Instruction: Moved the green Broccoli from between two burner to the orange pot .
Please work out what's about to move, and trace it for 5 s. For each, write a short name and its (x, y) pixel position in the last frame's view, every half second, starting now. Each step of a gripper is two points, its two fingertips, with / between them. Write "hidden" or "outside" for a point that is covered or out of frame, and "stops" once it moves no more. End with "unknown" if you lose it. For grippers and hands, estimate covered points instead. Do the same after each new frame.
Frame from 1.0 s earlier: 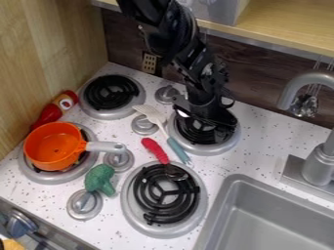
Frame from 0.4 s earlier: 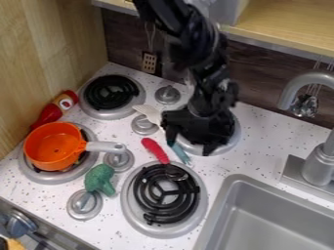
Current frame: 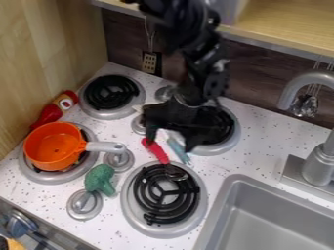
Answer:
green broccoli: (100, 180) (100, 180) (100, 180) (100, 180) (100, 180) (102, 180) (104, 181) (102, 176) (90, 147) (53, 128) (42, 133)
black robot gripper: (149, 145)/(187, 153) (113, 157)/(152, 161) (101, 175)/(140, 174) (92, 181)/(128, 179) (83, 186)/(118, 181) (84, 190)/(119, 185) (85, 192)/(120, 187) (82, 187)/(117, 181) (68, 159)/(107, 154) (34, 138)/(71, 135) (24, 141)/(59, 138)

